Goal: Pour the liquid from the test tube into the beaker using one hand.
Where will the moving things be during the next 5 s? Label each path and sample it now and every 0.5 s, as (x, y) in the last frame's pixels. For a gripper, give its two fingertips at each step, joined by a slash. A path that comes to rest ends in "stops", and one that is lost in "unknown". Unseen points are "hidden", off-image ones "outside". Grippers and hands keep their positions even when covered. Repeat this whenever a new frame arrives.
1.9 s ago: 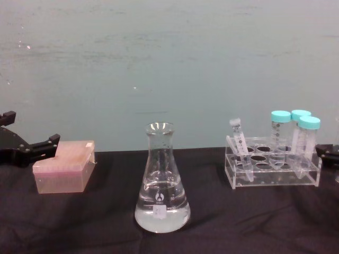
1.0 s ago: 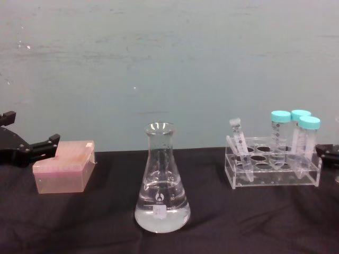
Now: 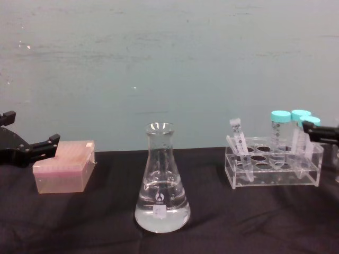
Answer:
right gripper: (305, 126)/(338, 104) (277, 114)/(309, 92) (252, 107)/(282, 86) (239, 118)/(267, 98) (231, 130)/(258, 112) (228, 133)/(254, 114) (225, 134)/(251, 115) (222, 136)/(247, 117) stops

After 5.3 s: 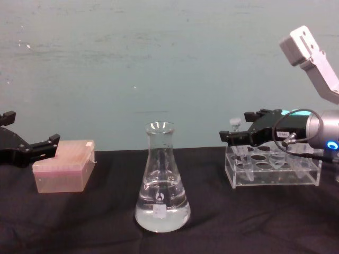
small clear test tube: (243, 150) (243, 150) (245, 148) (245, 135) (245, 119) (243, 99) (239, 83) (226, 80) (209, 80) (200, 85) (196, 90)
right gripper: (222, 135)/(247, 116) (226, 132)/(242, 120) (230, 130)/(245, 122) (232, 117)/(247, 110) (233, 102)/(249, 95) (231, 83)/(248, 76) (225, 67)/(243, 60) (210, 67)/(227, 58) (192, 70)/(209, 59) (180, 77)/(191, 64) (174, 86)/(181, 71)

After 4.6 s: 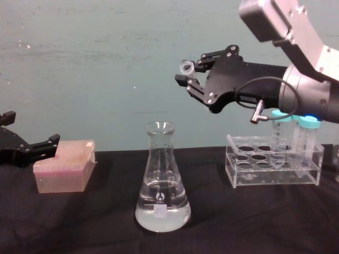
small clear test tube: (198, 86) (195, 92) (193, 94) (190, 97) (190, 97) (189, 95) (189, 92) (188, 89) (186, 89) stops
right gripper: (178, 79)/(188, 65) (173, 88)/(179, 72) (169, 93)/(174, 78) (165, 99)/(168, 84) (163, 101)/(166, 85) (163, 101)/(166, 85) (163, 100)/(165, 84) (163, 101)/(164, 84) (161, 102)/(162, 85) (161, 103)/(162, 87) (160, 105)/(161, 88)

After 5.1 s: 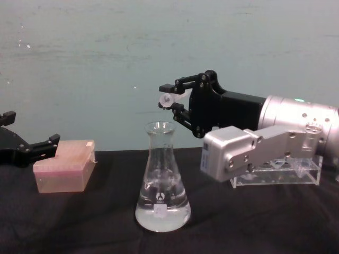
small clear test tube: (185, 91) (184, 89) (184, 88) (185, 87) (185, 87) (186, 84) (200, 73) (234, 62) (255, 83) (251, 101) (247, 112)
right gripper: (160, 105)/(161, 88) (159, 104)/(160, 87) (160, 103)/(161, 87) (161, 103)/(162, 86) (161, 103)/(162, 87) (162, 99)/(163, 83) (175, 79)/(177, 63) (214, 54)/(222, 41) (241, 67)/(257, 58) (238, 83)/(254, 76) (234, 94)/(250, 87)

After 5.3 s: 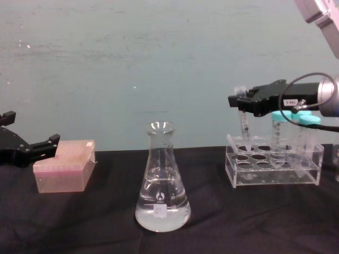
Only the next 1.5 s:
small clear test tube: (244, 119) (244, 129) (243, 130) (243, 144)
right gripper: (231, 101)/(247, 94) (230, 112)/(245, 105) (229, 113)/(245, 106) (226, 115)/(240, 105)

